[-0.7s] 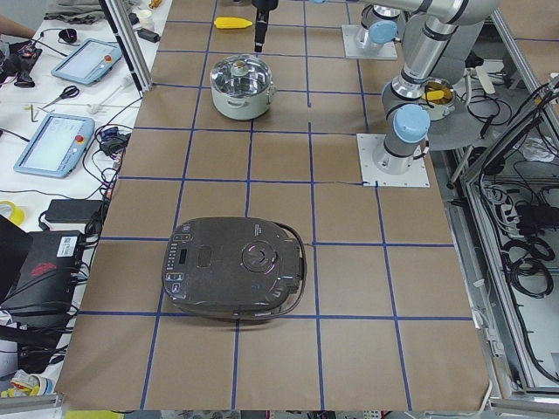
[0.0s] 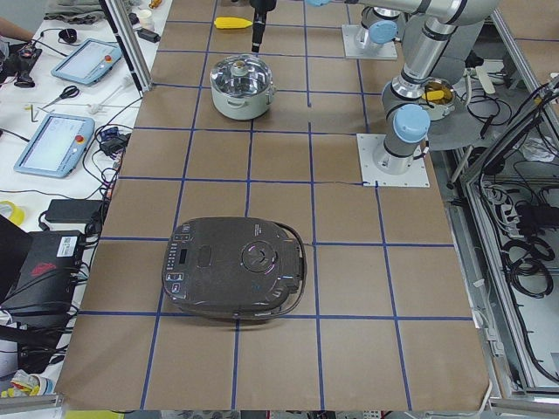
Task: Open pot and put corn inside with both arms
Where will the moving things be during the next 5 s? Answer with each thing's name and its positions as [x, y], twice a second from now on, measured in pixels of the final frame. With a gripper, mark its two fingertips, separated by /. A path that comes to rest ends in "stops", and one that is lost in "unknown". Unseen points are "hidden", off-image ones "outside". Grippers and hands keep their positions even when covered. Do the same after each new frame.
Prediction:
glass pot lid: [240, 74] [240, 74] [240, 74] [240, 74] [240, 74] [240, 74] [240, 74] [240, 74] [240, 73] [236, 76] [227, 84]
left gripper: [256, 52]/[256, 46] [257, 54]/[257, 48] [255, 57]/[255, 51] [247, 59]/[248, 53] [239, 62]/[240, 56] [237, 64]/[237, 59] [238, 67]/[238, 62] [239, 70]/[239, 65] [240, 69]/[240, 64] [236, 72]/[236, 67] [227, 81]/[227, 76]

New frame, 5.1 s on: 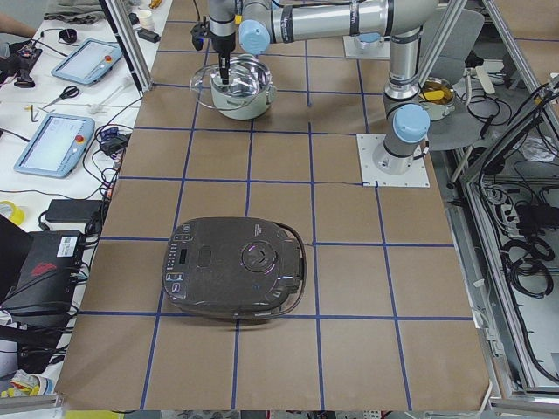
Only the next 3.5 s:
glass pot lid: [224, 86] [224, 135] [239, 179] [242, 183] stops
yellow corn cob: [231, 19] [225, 13] [226, 36] [234, 59] [240, 84] stops
left gripper: [224, 83]/[224, 79] [223, 132]/[223, 127] [238, 177]/[238, 171] [240, 181]/[240, 174] [238, 183]/[239, 172] [235, 134]/[235, 124] [234, 80]/[234, 73] [240, 50]/[241, 43]
right gripper: [231, 23]/[231, 17] [224, 19]/[225, 13] [224, 42]/[225, 35] [234, 65]/[235, 58] [241, 69]/[241, 62] outside outside outside

